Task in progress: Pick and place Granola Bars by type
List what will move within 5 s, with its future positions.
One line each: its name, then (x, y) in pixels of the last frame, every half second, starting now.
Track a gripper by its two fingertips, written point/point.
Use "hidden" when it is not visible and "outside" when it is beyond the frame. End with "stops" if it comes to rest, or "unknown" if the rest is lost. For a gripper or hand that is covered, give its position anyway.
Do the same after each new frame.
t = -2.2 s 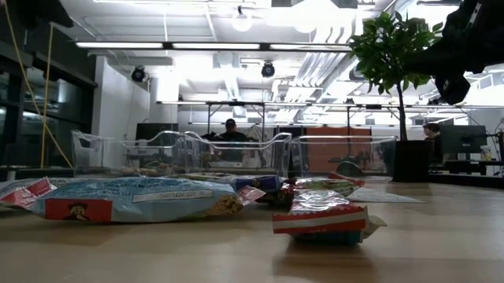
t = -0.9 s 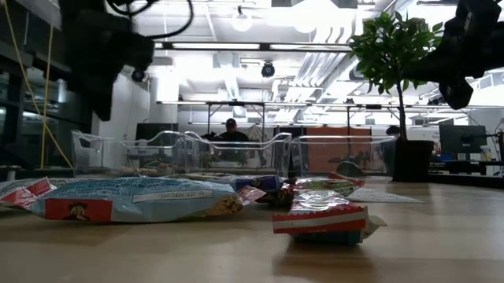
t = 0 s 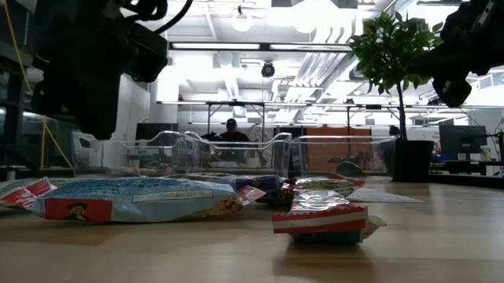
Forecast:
white granola bar: (55, 194) (55, 194) (55, 193) (68, 175) (80, 157) (97, 145) (115, 135) (132, 124) (132, 157) (132, 170) (132, 170)
robot's left gripper: (104, 127)/(107, 122) (78, 161)/(99, 145) (66, 197)/(88, 188) (65, 201)/(81, 194) (97, 161)/(105, 155) (124, 85)/(130, 84) (125, 77)/(130, 79) (134, 120)/(137, 122) (138, 131)/(143, 134) (153, 90)/(161, 88) (146, 31)/(140, 16)

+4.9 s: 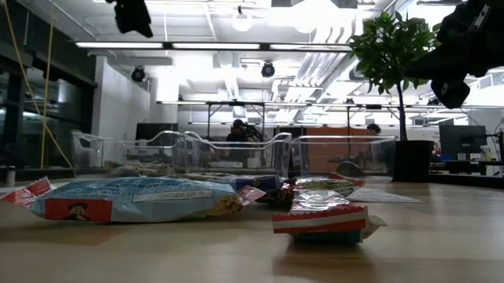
white granola bar: hidden hidden hidden hidden hidden hidden hidden hidden hidden (109, 119) (160, 1)
light blue Quaker granola bar: (135, 200) (135, 200) (135, 200) (135, 200) (135, 200) (135, 200) (135, 200) (135, 200) (135, 200) (179, 197) (179, 197)
robot's left gripper: (147, 38)/(146, 26) (81, 14)/outside outside outside outside outside outside outside outside (106, 115)/(88, 121) outside

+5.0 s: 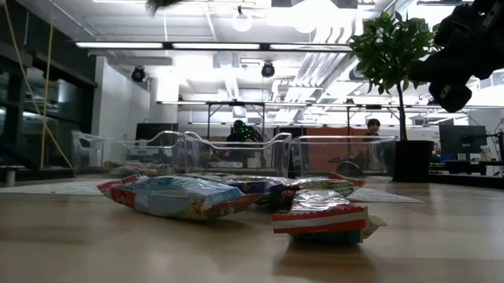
white granola bar: (160, 1) (153, 34) (146, 67) (143, 103) (141, 140) (139, 162) stops
robot's left gripper: outside outside (151, 60)/(154, 54) (138, 117)/(144, 114) (136, 126)/(145, 123) (165, 101)/(172, 92) (178, 71)/(177, 55) (174, 70)/(171, 52) (148, 55)/(140, 34) (145, 53)/(143, 36) (144, 48)/(140, 29)
robot's right gripper: (410, 76)/(410, 76) (413, 74)/(413, 74) (411, 76)/(411, 76) (409, 75)/(409, 75) (407, 77)/(407, 77) (399, 61)/(399, 61) (367, 32)/(367, 32) (315, 55)/(314, 57) (292, 65)/(284, 79) (282, 116)/(274, 126) (279, 151)/(268, 155)

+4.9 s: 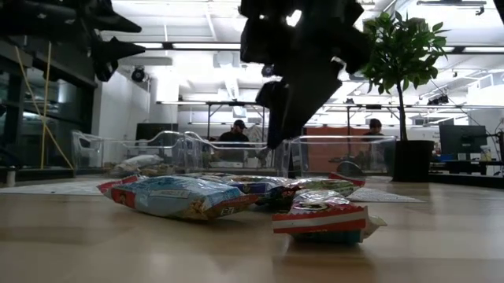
blue granola bar with red ends: (249, 181) (251, 181) (256, 179) (254, 162) (240, 118) (233, 95) (239, 110) (246, 125) (243, 148) (234, 175) (234, 175)
robot's left gripper: (145, 49)/(141, 31) (143, 45)/(139, 26) (143, 43)/(139, 23) (141, 48)/(138, 30) (141, 49)/(138, 30) (142, 50)/(140, 31) (141, 51)/(139, 33) (136, 73)/(134, 55) (128, 80)/(123, 59) (125, 74)/(114, 55) (128, 74)/(117, 64)
robot's right gripper: (283, 139)/(271, 147) (275, 163)/(264, 166) (264, 183)/(257, 182) (263, 186)/(260, 183) (247, 149)/(247, 150) (233, 93)/(236, 94) (248, 115)/(251, 116) (244, 133)/(247, 134) (250, 139)/(253, 140) (246, 136)/(252, 139) (237, 94)/(240, 103)

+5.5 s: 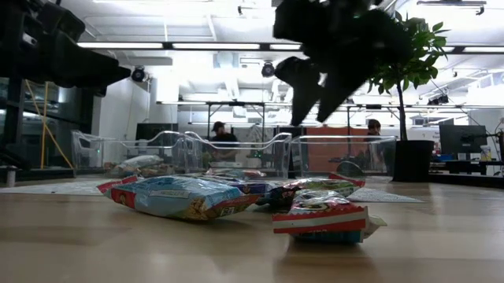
green and red granola bar: (320, 189) (320, 189) (317, 189) (293, 171) (217, 95) (239, 100) (243, 131) (239, 174) stops
robot's right gripper: (316, 124)/(295, 126) (338, 147)/(308, 146) (340, 199)/(311, 192) (304, 191)/(298, 187) (226, 102)/(228, 102) (243, 102)/(245, 102) (248, 133)/(250, 132) (245, 135)/(249, 135) (232, 80)/(227, 89) (254, 99)/(243, 106) (275, 106)/(307, 133)

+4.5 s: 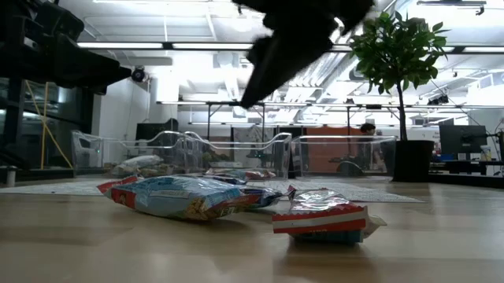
red and white striped granola bar: (327, 217) (327, 217) (336, 209) (345, 201) (343, 198) (335, 199) (328, 199) (294, 186) (242, 139) (245, 125) (257, 121)
dark blue granola bar: (240, 193) (240, 193) (240, 194) (240, 195) (236, 194) (230, 191) (223, 189) (218, 186) stops
robot's right gripper: (254, 99)/(243, 106) (275, 106)/(307, 133) (308, 116)/(352, 153) (289, 164)/(347, 200) (302, 193)/(352, 213) (302, 192)/(328, 205) (307, 196)/(321, 203) (296, 191)/(297, 191) (239, 133)/(239, 133) (243, 115)/(243, 115) (260, 120)/(260, 120)

